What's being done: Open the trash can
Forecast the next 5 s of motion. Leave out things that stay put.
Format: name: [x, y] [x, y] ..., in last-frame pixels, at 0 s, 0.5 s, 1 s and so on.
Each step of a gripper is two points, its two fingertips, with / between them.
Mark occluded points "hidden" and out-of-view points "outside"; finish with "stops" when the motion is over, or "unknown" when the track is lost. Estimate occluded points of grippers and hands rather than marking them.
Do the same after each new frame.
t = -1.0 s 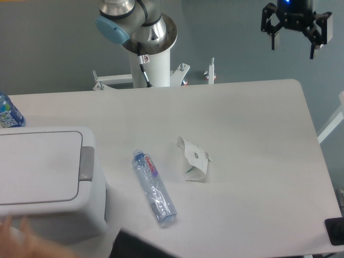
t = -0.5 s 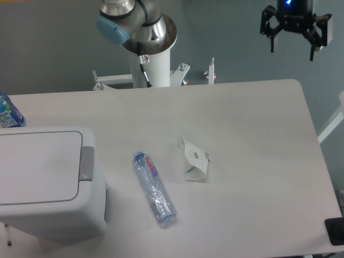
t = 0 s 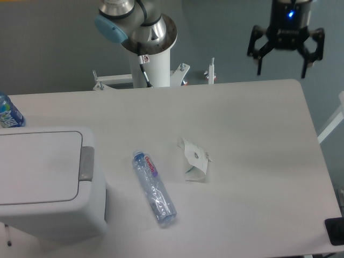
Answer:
gripper: [303, 75]/[262, 73] [261, 118]/[220, 118] [214, 141]/[172, 142] [173, 157]/[130, 157] [152, 165]/[109, 164] [138, 169]/[96, 167] [134, 170]/[92, 167] [134, 170]/[92, 168] [133, 171]/[91, 168] stops

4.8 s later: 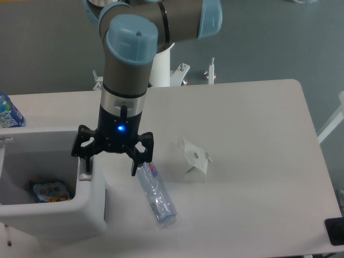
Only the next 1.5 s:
gripper: [133, 172]/[91, 170] [146, 168]/[101, 166] [214, 138]/[171, 147] [247, 105]/[206, 112]

